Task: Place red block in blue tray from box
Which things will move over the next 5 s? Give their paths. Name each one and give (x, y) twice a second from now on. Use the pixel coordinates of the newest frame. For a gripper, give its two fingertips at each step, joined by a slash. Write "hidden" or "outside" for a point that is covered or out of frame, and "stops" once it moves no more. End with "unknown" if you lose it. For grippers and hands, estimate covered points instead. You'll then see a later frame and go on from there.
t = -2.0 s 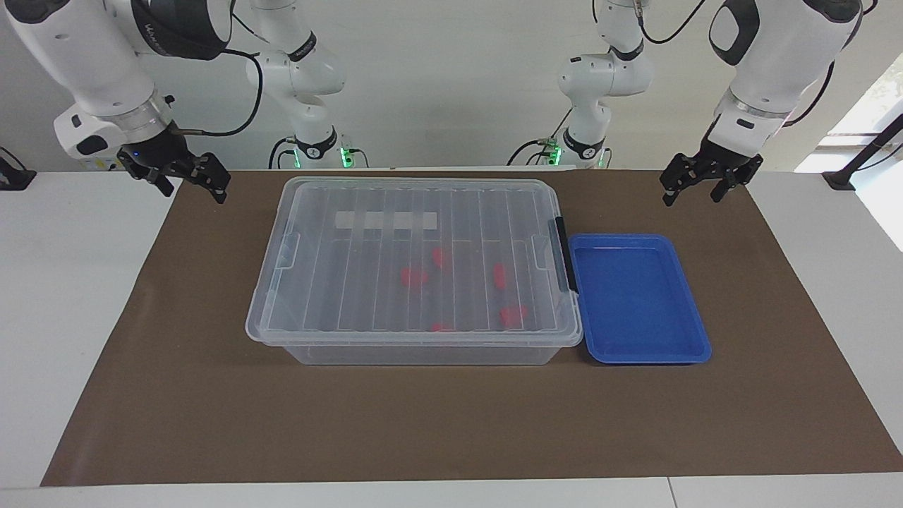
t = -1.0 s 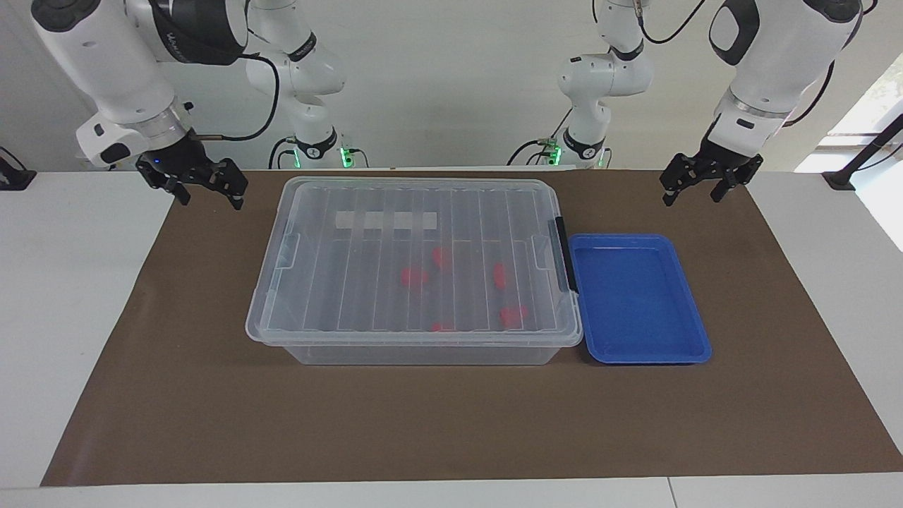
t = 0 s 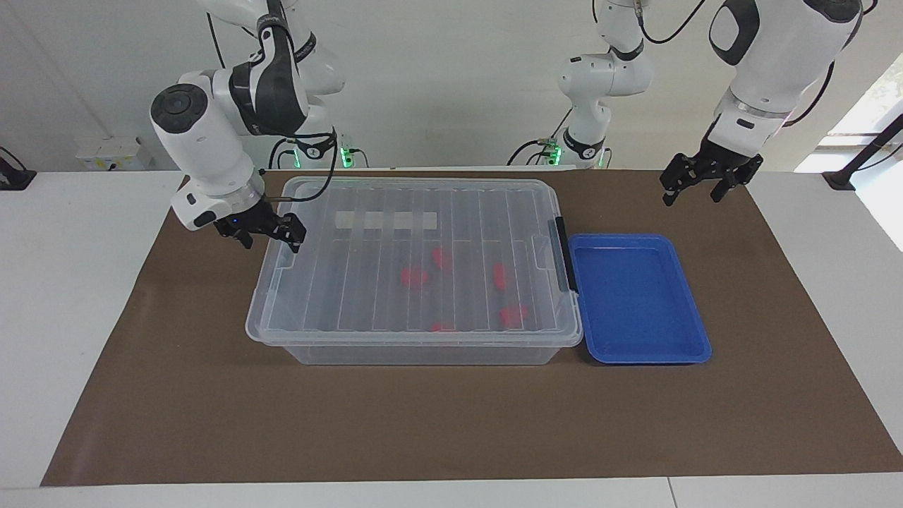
clear plastic box lid: (416, 257) (416, 257) (411, 256) (393, 255) (364, 254) (341, 253) (319, 253) (313, 253) (308, 252) stops
robot's left gripper: (672, 201)/(717, 197) (672, 201)/(717, 197) (672, 201)/(717, 197) (672, 201)/(717, 197) (672, 201)/(716, 197) (670, 201)/(714, 197) (645, 203)/(690, 200) (562, 216)/(605, 213) (508, 237)/(547, 232) (496, 261)/(532, 255) (490, 274)/(523, 268)
robot's right gripper: (251, 245)/(295, 249) (252, 246)/(295, 249) (232, 246)/(275, 248) (212, 246)/(255, 246) (184, 245)/(228, 243) (163, 243)/(207, 240) (139, 241)/(184, 237) (135, 240)/(181, 236) (130, 239)/(175, 235) (128, 238)/(174, 233) (136, 212)/(187, 208)

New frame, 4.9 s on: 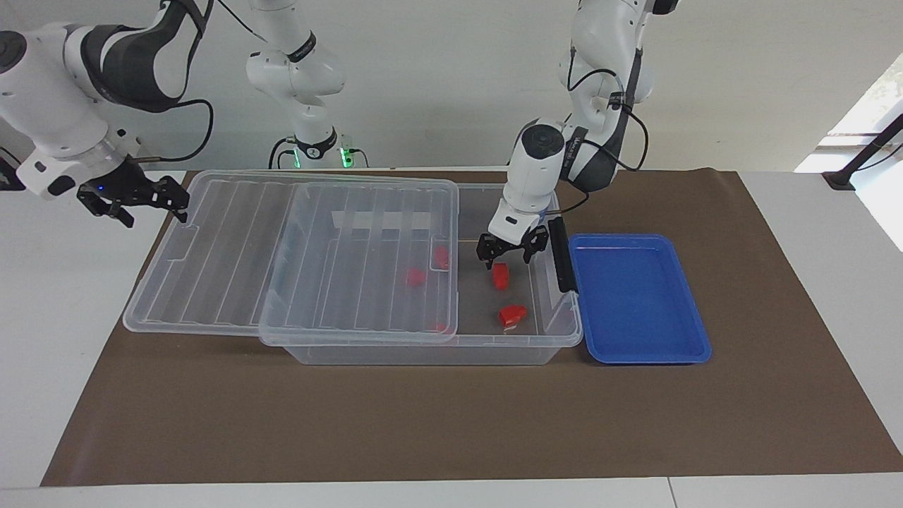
red block: (501, 277) (501, 277) (501, 277) (502, 275) (510, 264) (535, 246) (589, 247) (632, 265) (642, 290) (634, 299) (634, 299)
robot's left gripper: (490, 269)/(525, 263) (490, 278)/(522, 272) (487, 277)/(517, 272) (490, 277)/(502, 273) (498, 265)/(510, 262) (521, 243)/(534, 239) (577, 241)/(591, 239) (632, 260)/(647, 260) (635, 288)/(648, 287) (626, 292)/(651, 291) (634, 276)/(673, 273)
robot's right gripper: (132, 222)/(182, 217) (150, 195)/(201, 191) (156, 186)/(207, 187) (158, 181)/(209, 182) stops

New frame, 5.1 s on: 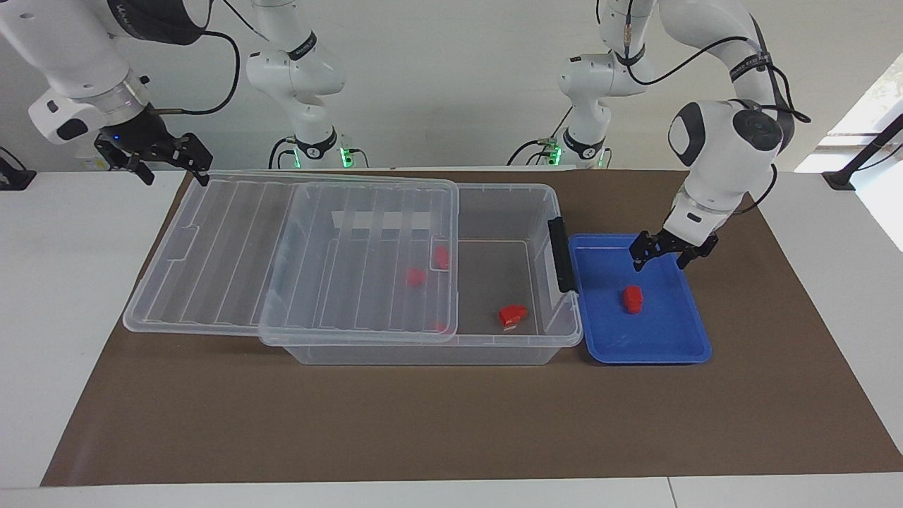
clear plastic box lid: (306, 251) (306, 251) (306, 251) (306, 251) (306, 251) (307, 252) (316, 253) (341, 254) (353, 254) (366, 254) (376, 254)
robot's left gripper: (640, 270)/(680, 267) (674, 230)/(718, 227) (685, 214)/(730, 209) stops
robot's right gripper: (151, 179)/(203, 181) (151, 179)/(203, 181) (152, 180)/(204, 182) (129, 204)/(157, 204) (148, 227)/(149, 227) (153, 237)/(153, 237) (170, 241)/(171, 241) (196, 246)/(196, 246) (209, 246)/(210, 246) (223, 247)/(223, 247) (231, 247)/(231, 247)

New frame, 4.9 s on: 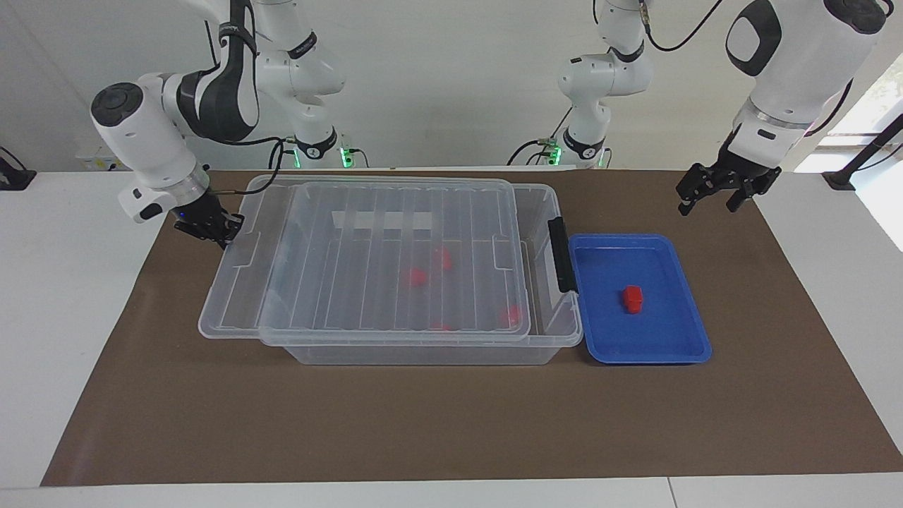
clear plastic box lid: (374, 254) (383, 255) (397, 255) (399, 255) (399, 255) (404, 255) stops
robot's right gripper: (228, 247)/(228, 247) (238, 248)/(238, 248) (247, 247)/(248, 248) (249, 248)/(250, 248) (249, 248)/(250, 248) (253, 248)/(253, 248) (260, 248)/(260, 248) (255, 244)/(255, 244) (234, 214)/(234, 214) (202, 195)/(232, 198) (190, 194)/(236, 199)

